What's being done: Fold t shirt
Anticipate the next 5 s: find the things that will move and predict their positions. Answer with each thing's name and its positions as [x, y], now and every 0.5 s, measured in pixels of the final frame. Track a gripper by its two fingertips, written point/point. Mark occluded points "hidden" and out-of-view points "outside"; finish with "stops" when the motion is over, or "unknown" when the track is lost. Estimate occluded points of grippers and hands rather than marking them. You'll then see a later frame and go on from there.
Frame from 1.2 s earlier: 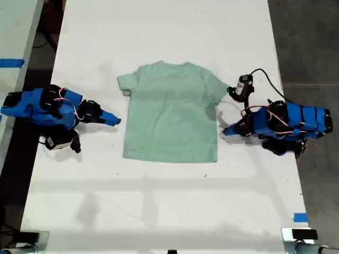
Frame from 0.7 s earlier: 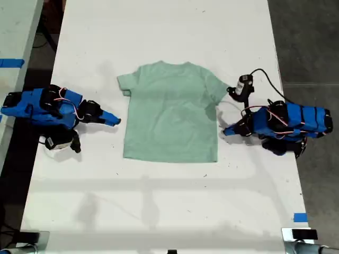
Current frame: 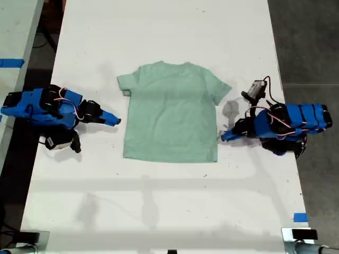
robot's left gripper: [117, 126]/[119, 125] [117, 126]/[119, 125] [117, 126]/[119, 125] [117, 126]/[119, 125] [117, 126]/[119, 125] [117, 126]/[119, 125] [117, 126]/[119, 125] [117, 126]/[119, 125] [118, 113]/[118, 113] [117, 104]/[117, 104] [116, 99]/[116, 99]
robot's right gripper: [227, 139]/[224, 138] [238, 94]/[226, 91] [236, 89]/[225, 84] [236, 88]/[234, 88] [212, 72]/[210, 72] [185, 88]/[174, 87] [214, 94]/[206, 93] [231, 129]/[230, 128] [228, 130]/[228, 130] stops

